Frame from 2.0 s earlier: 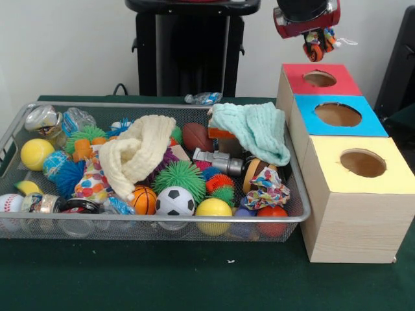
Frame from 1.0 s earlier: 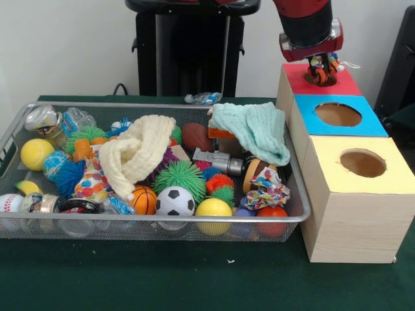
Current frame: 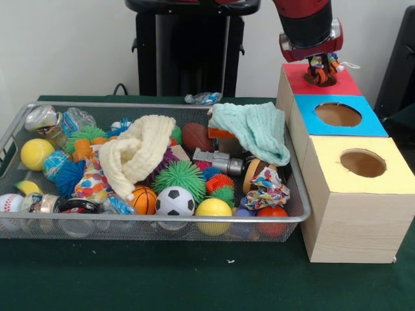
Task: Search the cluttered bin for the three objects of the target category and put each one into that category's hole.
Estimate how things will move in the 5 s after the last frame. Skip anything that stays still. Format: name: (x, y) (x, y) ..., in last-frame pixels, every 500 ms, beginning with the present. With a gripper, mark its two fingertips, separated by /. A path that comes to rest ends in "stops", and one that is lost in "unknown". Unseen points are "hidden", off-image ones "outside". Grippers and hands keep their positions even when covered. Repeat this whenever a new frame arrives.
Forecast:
crumpled polka-dot paper: (322, 60) (306, 62) (306, 61) (305, 60) (304, 60) stops
gripper: (319, 74)/(317, 75) (329, 72)/(308, 78) (329, 74)/(308, 79) (334, 71)/(313, 77) (329, 72)/(308, 78) (319, 76)/(298, 81) (311, 73)/(290, 78) (310, 49)/(288, 54) (313, 27)/(291, 32) (309, 27)/(287, 32) (296, 40)/(274, 44)

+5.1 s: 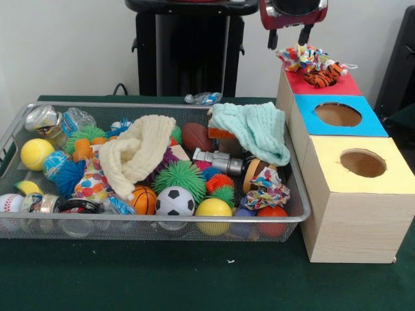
crumpled polka-dot paper: (303, 58) (303, 58) (303, 57) (303, 56) (303, 57) (302, 58) (303, 60) (304, 64) (304, 66) (294, 74) (288, 74)
gripper: (294, 44)/(273, 48) (298, 49)/(276, 53) (305, 38)/(283, 42) (304, 37)/(283, 41) (301, 43)/(280, 47) (299, 48)/(279, 52) (303, 50)/(283, 54) (294, 56)/(294, 56) (296, 55)/(296, 55) (279, 67)/(279, 67) (275, 72)/(275, 72)

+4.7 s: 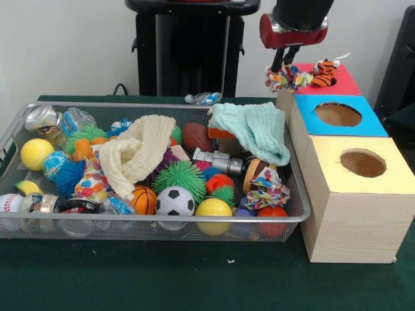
crumpled polka-dot paper: (288, 78) (287, 71) (298, 54) (338, 26) (372, 20) (357, 49) (337, 69) (328, 71) (327, 67) (328, 61) (332, 59)
gripper: (277, 71)/(277, 71) (275, 70)/(275, 70) (280, 45)/(280, 45) (324, 17)/(324, 17) (365, 6)/(365, 6) (345, 42)/(345, 42) (323, 64)/(323, 64) (318, 64)/(318, 64) (317, 57)/(317, 57) (317, 52)/(317, 52) (321, 49)/(321, 49)

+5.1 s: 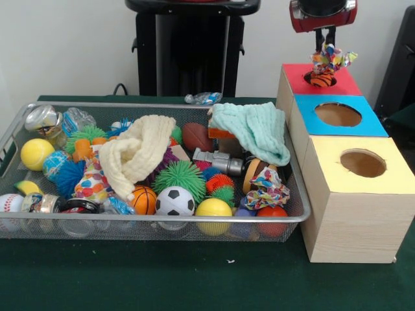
crumpled polka-dot paper: (333, 58) (328, 72) (324, 78) (322, 78) (326, 78) (332, 32) (344, 3) (330, 51) (301, 86) (248, 100) (195, 121)
gripper: (322, 50)/(322, 50) (320, 67)/(320, 67) (313, 83)/(313, 83) (311, 88)/(311, 88) (312, 84)/(312, 84) (325, 11)/(325, 11) outside (312, 36)/(312, 36) (298, 80)/(298, 80) (238, 89)/(238, 89) (185, 101)/(185, 101)

